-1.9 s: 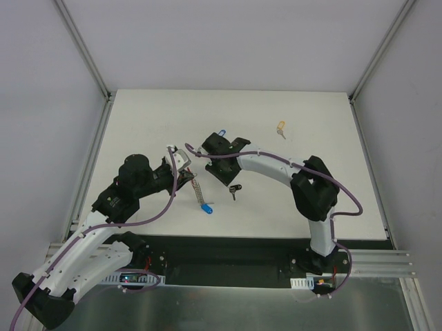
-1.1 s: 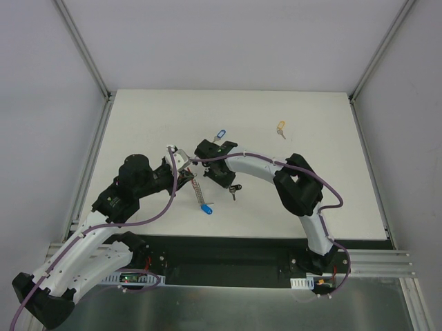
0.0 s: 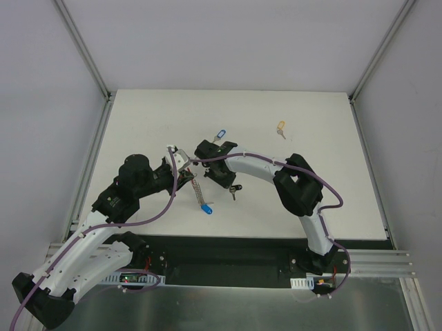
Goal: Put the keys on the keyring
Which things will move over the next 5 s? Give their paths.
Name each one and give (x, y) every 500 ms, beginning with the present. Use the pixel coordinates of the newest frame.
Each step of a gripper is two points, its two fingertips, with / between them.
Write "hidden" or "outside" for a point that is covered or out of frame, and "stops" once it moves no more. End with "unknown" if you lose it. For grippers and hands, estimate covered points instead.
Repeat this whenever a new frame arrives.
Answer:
red-handled keyring holder with blue tag: (199, 193) (199, 194) (203, 196) (210, 199) (214, 201) (215, 205) (220, 201) stops
key with black tag: (235, 190) (234, 187) (233, 180) (234, 181) (229, 185) (222, 190) (226, 191) stops
robot's left gripper: (194, 175)/(194, 175) (194, 175)/(194, 175) (198, 179)/(198, 179) (212, 180)/(212, 180) (213, 186)/(213, 186) (214, 189)/(214, 189) (219, 185)/(219, 185) stops
robot's right gripper: (229, 186)/(229, 185) (232, 186)/(232, 186) (235, 176)/(235, 176) (237, 175)/(237, 175) (229, 183)/(229, 183) (221, 187)/(221, 187) (225, 185)/(225, 185) (230, 186)/(230, 186) (229, 187)/(229, 187) stops

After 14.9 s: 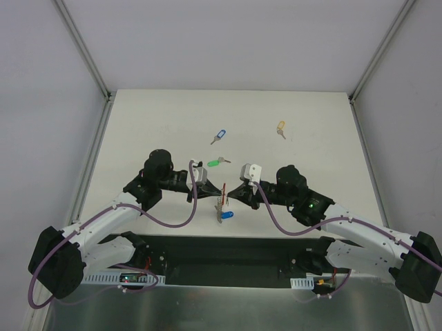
red-handled keyring holder with blue tag: (222, 208) (222, 208) (221, 209) (221, 208) (217, 200) (210, 189) stops
key with black tag: (228, 200) (227, 200) (225, 200) (227, 199) (240, 201) (254, 205) (238, 190) (239, 191) (236, 190) (237, 192) (237, 195)
robot's left gripper: (222, 193)/(222, 193) (222, 194)/(222, 194) (222, 195)/(222, 195) (222, 194)/(222, 194) (215, 180)/(215, 180) (205, 169)/(205, 169) stops
robot's right gripper: (227, 195)/(227, 195) (227, 195)/(227, 195) (225, 195)/(225, 195) (225, 194)/(225, 194) (252, 196)/(252, 196) (257, 198)/(257, 198) (243, 191)/(243, 191) (239, 191)/(240, 191) (240, 189)/(240, 189) (240, 194)/(240, 193) (234, 192)/(241, 188)

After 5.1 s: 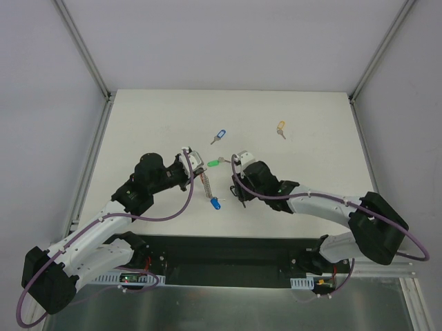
red-handled keyring holder with blue tag: (209, 188) (209, 188) (209, 188) (209, 188) (209, 188) (209, 188) (209, 189) (212, 194) (216, 202) (218, 206) (218, 207)
key with black tag: (238, 195) (238, 196) (238, 196) (238, 197) (238, 197) (238, 197) (237, 195) (235, 187) (232, 189) (224, 195) (223, 198)
robot's left gripper: (204, 169)/(204, 169) (204, 169)/(204, 169) (204, 169)/(204, 169) (204, 169)/(204, 169) (204, 169)/(204, 169) (204, 169)/(204, 169) (204, 169)/(204, 169) (208, 174)/(208, 174) (214, 187)/(214, 187) (216, 191)/(216, 191) (217, 193)/(217, 193)
robot's right gripper: (235, 191)/(242, 187) (240, 193)/(244, 192) (237, 195)/(240, 194) (236, 195)/(239, 194) (236, 195)/(239, 193) (237, 197)/(238, 196) (237, 197)/(237, 197) (238, 182)/(238, 182) (234, 187)/(234, 187) (225, 193)/(225, 193) (223, 196)/(223, 196)

